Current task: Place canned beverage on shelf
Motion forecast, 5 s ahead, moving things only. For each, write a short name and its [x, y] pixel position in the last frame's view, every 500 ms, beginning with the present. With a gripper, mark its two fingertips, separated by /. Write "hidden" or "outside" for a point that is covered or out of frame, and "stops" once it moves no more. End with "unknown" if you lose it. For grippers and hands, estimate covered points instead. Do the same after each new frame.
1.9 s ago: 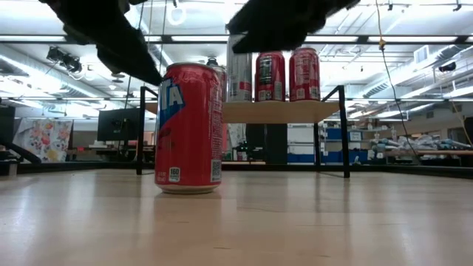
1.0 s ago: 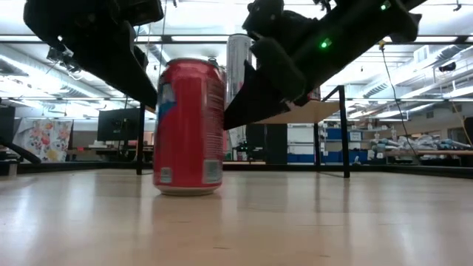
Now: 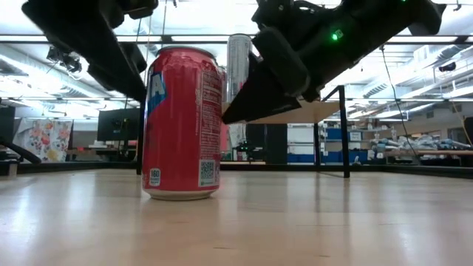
red Fanta can: [183, 123] [186, 122] [188, 122] [188, 122] [188, 122] [194, 121] stops
robot's left gripper: [151, 99]/[135, 77] [164, 95]/[156, 77] [167, 97]/[159, 81] [168, 63]/[145, 22] [195, 41]/outside [217, 61]/[223, 15] [207, 39]/outside [192, 72]/[187, 24] [198, 76]/[201, 38] [206, 68]/[213, 20] [199, 101]/[199, 70]
robot's right gripper: [225, 121]/[246, 120] [224, 119]/[241, 122] [247, 119]/[258, 124] [282, 141]/[282, 133] [301, 150]/[297, 132] [312, 146]/[309, 129] [313, 140]/[310, 123] stops

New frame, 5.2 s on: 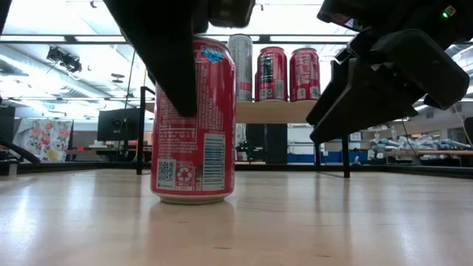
red Fanta can: [194, 120] [181, 101] [178, 87] [178, 74] [178, 73] [179, 78] stops
robot's left gripper: [197, 129]/[194, 110] [188, 123]/[179, 114] [184, 46]/[171, 29] [190, 67]/[185, 58] [180, 80]/[177, 72] [182, 88]/[180, 79] [180, 79]/[177, 71] [173, 52]/[170, 38] [110, 2]/outside outside outside
robot's right gripper: [313, 140]/[309, 123] [314, 140]/[310, 123] [315, 139]/[311, 123] [319, 142]/[317, 127] [322, 153]/[321, 135] [321, 152]/[319, 134] [320, 151]/[318, 134] [320, 151]/[318, 134] [317, 122]/[306, 109] [265, 98]/[259, 90] [249, 98]/[241, 90]

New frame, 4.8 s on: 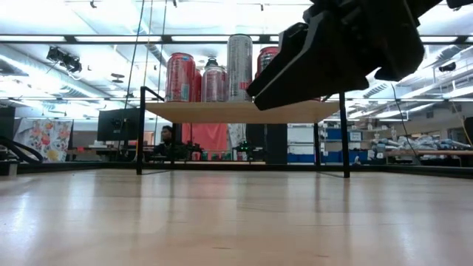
short silver Diet Coke can: hidden hidden hidden hidden hidden [111, 61] [179, 50] [196, 61] [204, 68] [205, 71] [201, 73]
robot's left gripper: outside outside outside outside outside [126, 68]/[116, 51] [191, 51]/[184, 47] [201, 63]/[197, 61] [206, 67]/[205, 63] [207, 70]/[206, 66] [202, 68]/[199, 64]
robot's right gripper: [257, 105]/[249, 95] [247, 95]/[239, 89] [248, 93]/[240, 89] [248, 94]/[240, 89] [247, 93]/[240, 89] [270, 116]/[260, 105] [292, 123]/[284, 112] [300, 131]/[294, 117] [300, 131]/[293, 116] stops

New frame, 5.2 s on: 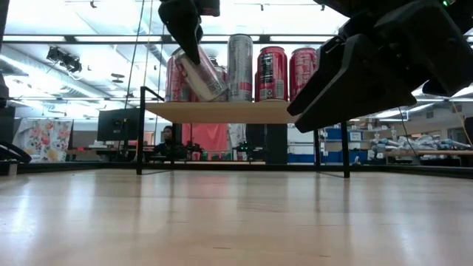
short silver Diet Coke can: [200, 73] [194, 62] [194, 58] [194, 51] [193, 43] [192, 36] [193, 36] [195, 38] [197, 40] [195, 44] [191, 43]
robot's left gripper: [202, 68]/[199, 64] [196, 59]/[194, 52] [198, 58]/[195, 48] [200, 43]/[193, 29] [201, 38]/[188, 26] [196, 27]/[183, 12] [196, 26]/[182, 10] [204, 25]/[191, 7] outside outside outside
robot's right gripper: [297, 128]/[290, 114] [295, 125]/[288, 112] [290, 125]/[288, 111] [205, 48]/[227, 50] [188, 34]/[219, 33] [172, 31]/[209, 31] [171, 34]/[203, 35] [170, 36]/[200, 35] [182, 44]/[212, 46] [176, 46]/[205, 56] [175, 34]/[206, 42]

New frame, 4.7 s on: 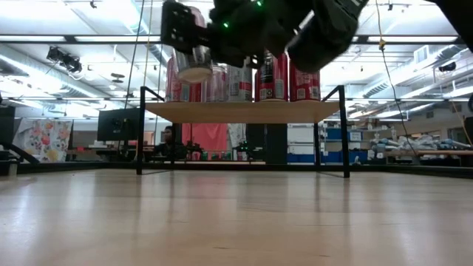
short silver Diet Coke can: [191, 45] [191, 42] [185, 51] [180, 61] [189, 40] [194, 69] [198, 70] [202, 71] [203, 72] stops
robot's left gripper: outside outside outside [128, 16]/outside [128, 33]/[118, 19] stops
robot's right gripper: [178, 46]/[207, 54] [177, 39]/[208, 50] [154, 48]/[188, 54] [165, 62]/[196, 64] [174, 42]/[203, 46] [179, 69]/[210, 73] [181, 65]/[211, 70] [189, 72]/[218, 76] [192, 78]/[221, 84] stops

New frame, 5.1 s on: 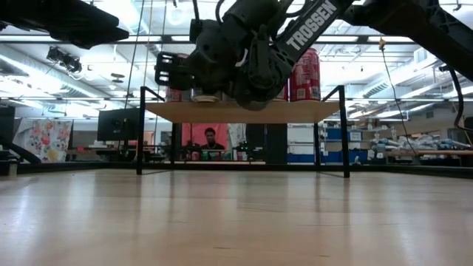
robot's right gripper: [191, 84]/[224, 89] [187, 80]/[223, 86] [188, 73]/[225, 78] [186, 66]/[224, 70] [184, 62]/[220, 64] [193, 63]/[211, 64] [196, 65]/[210, 66] [199, 68]/[210, 69] [202, 77]/[212, 77] [205, 80]/[215, 80] [199, 66]/[210, 66]

